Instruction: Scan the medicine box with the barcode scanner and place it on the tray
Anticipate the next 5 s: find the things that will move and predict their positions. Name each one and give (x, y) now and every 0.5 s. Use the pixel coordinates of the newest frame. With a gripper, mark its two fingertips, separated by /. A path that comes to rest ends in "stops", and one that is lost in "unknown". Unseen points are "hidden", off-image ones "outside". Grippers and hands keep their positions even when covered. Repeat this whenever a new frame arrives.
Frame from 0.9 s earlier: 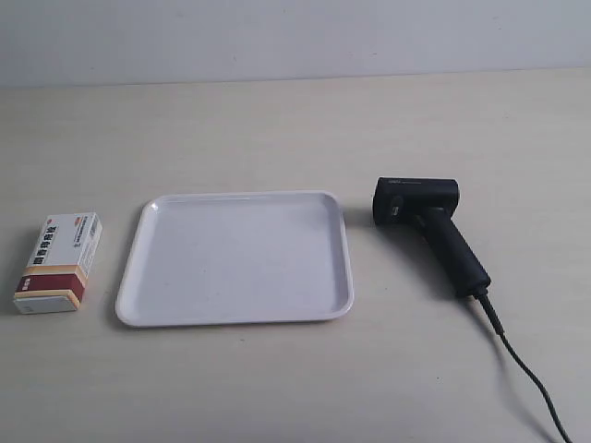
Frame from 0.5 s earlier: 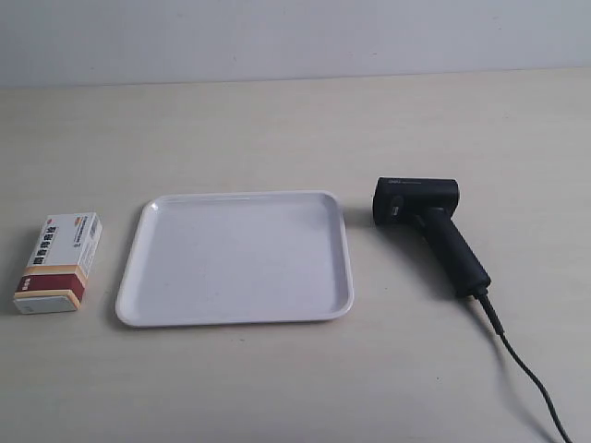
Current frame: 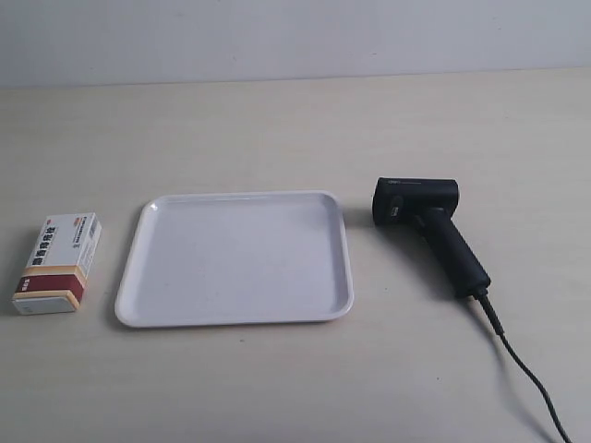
white and red medicine box: (58, 262) (58, 262) (69, 261) (80, 260) (123, 203) (186, 161) (209, 184) (212, 202) (213, 214) (203, 217) (210, 234)
black barcode scanner: (434, 229) (434, 229) (434, 229) (434, 229) (434, 229) (434, 229) (434, 229) (434, 227) (442, 222) (452, 212) (446, 221)
robot's left gripper: outside outside (2, 234)/(90, 235) (52, 256)/(117, 268) (86, 132)/(128, 152) (178, 141)/(200, 180) (202, 167)/(220, 206) (209, 180)/(221, 223) (218, 195)/(222, 243) (214, 192)/(216, 240) (221, 218)/(228, 261)
robot's right gripper: outside outside outside outside outside (469, 198)/(494, 198) (411, 227)/(483, 216) (395, 228)/(454, 211) (415, 228)/(460, 212) (426, 223)/(469, 195) (419, 218)/(465, 200)

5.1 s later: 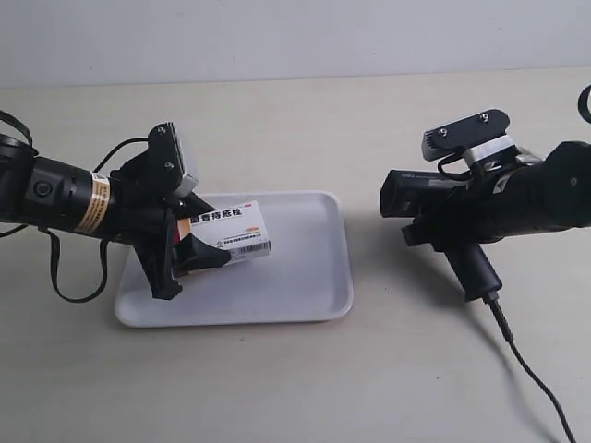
robot's left gripper: (219, 220)/(229, 261) (214, 218)/(232, 271) (189, 141)/(230, 206) (127, 150)/(128, 150) (13, 255)/(14, 255) outside outside outside outside outside outside
robot's right gripper: (417, 226)/(462, 210) (415, 234)/(460, 223) (410, 192)/(484, 176) (588, 96)/(589, 96) outside outside outside outside outside outside outside

